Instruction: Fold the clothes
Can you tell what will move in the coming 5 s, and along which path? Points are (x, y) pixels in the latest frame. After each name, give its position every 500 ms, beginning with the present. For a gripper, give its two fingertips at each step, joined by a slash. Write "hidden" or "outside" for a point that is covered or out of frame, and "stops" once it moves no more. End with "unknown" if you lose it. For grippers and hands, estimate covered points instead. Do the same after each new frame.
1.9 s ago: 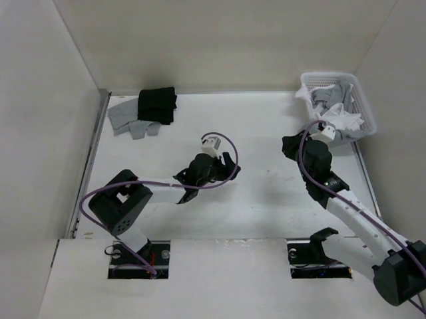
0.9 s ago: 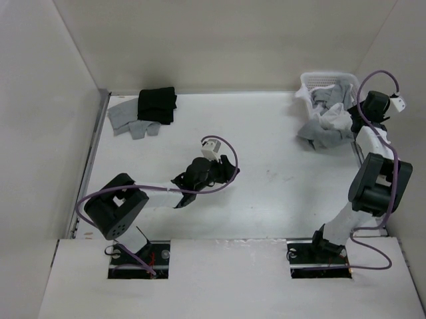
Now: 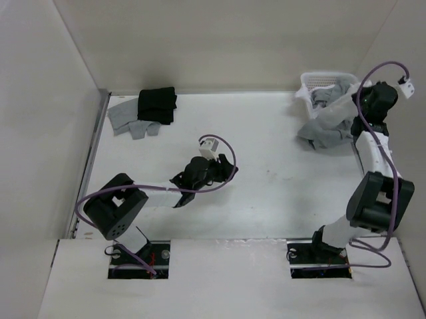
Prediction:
white tank top: (341, 108) (281, 141) (230, 169) (230, 169) (229, 167) (223, 155) (221, 157) (223, 176) (224, 186) stops
robot's left gripper: (228, 166)/(237, 168) (202, 155)/(210, 153) (172, 160)/(179, 155) (213, 169)/(219, 169) (196, 173)/(203, 172) (196, 171)/(202, 170) (165, 149)/(170, 145) (172, 158)/(177, 154) (213, 154)/(219, 154) (220, 166)/(225, 167) (215, 165)/(221, 166)
robot's right gripper: (361, 86)/(361, 86) (317, 20)/(317, 20) (245, 139)/(253, 141) (253, 175)/(256, 175) (224, 188)/(232, 187) (231, 185)/(231, 185) (227, 68)/(227, 68) (250, 173)/(250, 173) (258, 191)/(258, 191) (259, 188)/(259, 188) (258, 188)/(258, 188)

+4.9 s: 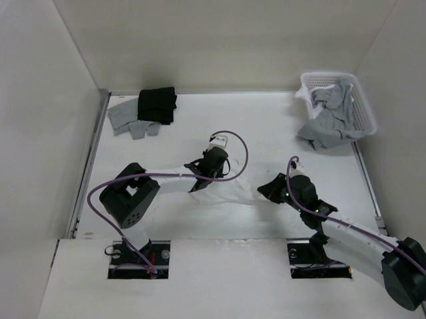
white tank top: (224, 186) (223, 174) (222, 162) (237, 124) (228, 147) (222, 162) (222, 162) (223, 163) (222, 163) (222, 163) (222, 150)
robot's left gripper: (215, 166)/(220, 167) (216, 167)/(217, 168) (211, 143)/(213, 143) (202, 74)/(204, 74) (196, 178)/(197, 178) (190, 178)/(192, 178) (191, 179)/(193, 179) (190, 177)/(192, 177) (185, 175)/(187, 175) (186, 177)/(188, 177) (190, 162)/(191, 161)
robot's right gripper: (258, 188)/(258, 188) (258, 187)/(258, 187) (256, 164)/(256, 164) (257, 97)/(257, 97) (248, 193)/(253, 194) (244, 188)/(248, 188) (230, 169)/(235, 170) (245, 182)/(245, 182) (259, 206)/(264, 208) (250, 165)/(252, 166) (246, 123)/(250, 126)

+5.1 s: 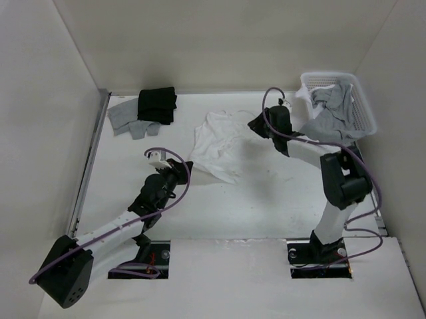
white tank top: (222, 146) (222, 146) (222, 146) (220, 141) (218, 130) (215, 120) (221, 123) (218, 145) (215, 155) stops
robot's left gripper: (190, 161)/(191, 161) (190, 164)/(192, 164) (191, 164)/(193, 164) (191, 164)/(193, 164) (185, 128)/(186, 128) (170, 69)/(172, 68) (172, 78)/(174, 78) (184, 175)/(186, 175) (183, 172)/(185, 172) stops
robot's right gripper: (249, 125)/(252, 127) (232, 181)/(234, 181) (233, 181)/(237, 180) (237, 178)/(237, 178) (250, 143)/(250, 143) (255, 79)/(255, 79) (269, 106)/(269, 106) (259, 192)/(263, 193) (249, 178)/(251, 179) (231, 181)/(236, 180) (239, 184)/(244, 183)

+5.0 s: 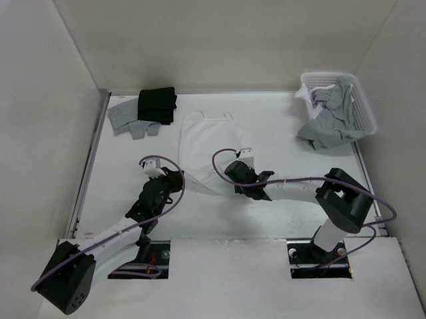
white tank top: (215, 155) (215, 155) (215, 155) (217, 154) (221, 149) (225, 144) (226, 123) (223, 86) (218, 123) (213, 173) (209, 167)
robot's left gripper: (180, 171)/(182, 170) (181, 171)/(182, 170) (181, 171)/(182, 171) (179, 169)/(181, 168) (173, 161)/(175, 161) (149, 104)/(151, 104) (164, 83)/(166, 83) (160, 64)/(162, 63) (170, 161)/(172, 161) (167, 168)/(169, 168) (159, 141)/(161, 139)
robot's right gripper: (239, 184)/(244, 183) (239, 181)/(242, 181) (240, 181)/(240, 181) (260, 175)/(260, 175) (277, 176)/(277, 176) (304, 120)/(304, 120) (274, 87)/(274, 87) (273, 63)/(273, 63) (264, 168)/(264, 168) (257, 192)/(257, 192) (250, 132)/(250, 132)

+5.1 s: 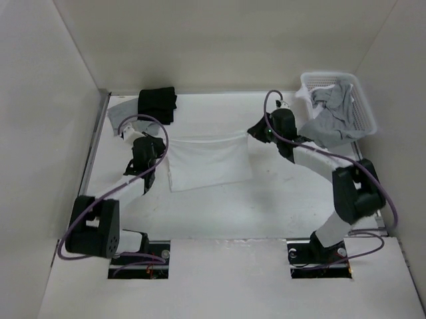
white tank top: (208, 161) (210, 160) (210, 159) (210, 159) (211, 161) (213, 172) (214, 190) (215, 189) (217, 176) stops
robot's left gripper: (159, 140)/(160, 139) (165, 151)/(169, 148) (162, 186)/(171, 179) (169, 186)/(176, 181) (175, 186)/(177, 184) (176, 171)/(177, 170) (171, 167)/(172, 166) (171, 163)/(172, 162) (173, 161)/(174, 159) (169, 185)/(173, 182) (184, 173)/(189, 170)
robot's right gripper: (249, 130)/(249, 130) (253, 141)/(255, 143) (256, 173)/(261, 175) (252, 171)/(256, 173) (253, 172)/(253, 172) (257, 164)/(257, 164) (265, 173)/(265, 173) (257, 157)/(257, 157) (263, 171)/(263, 171) (258, 185)/(261, 187) (250, 181)/(257, 184)

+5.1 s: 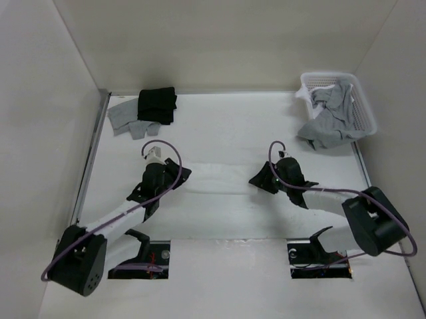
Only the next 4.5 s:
robot's left gripper: (184, 173)/(189, 170) (177, 166)/(181, 163) (187, 167)/(191, 164) (183, 165)/(187, 161) (177, 160)/(181, 156) (206, 169)/(208, 168) (203, 165)/(205, 164) (197, 148)/(204, 145) (169, 159)/(182, 153) unknown
robot's right gripper: (250, 181)/(257, 184) (253, 178)/(253, 178) (262, 174)/(262, 174) (215, 164)/(215, 164) (196, 178)/(199, 178) (214, 175)/(214, 175) (215, 184)/(215, 184) (214, 173)/(219, 173) (243, 154)/(253, 155) unknown

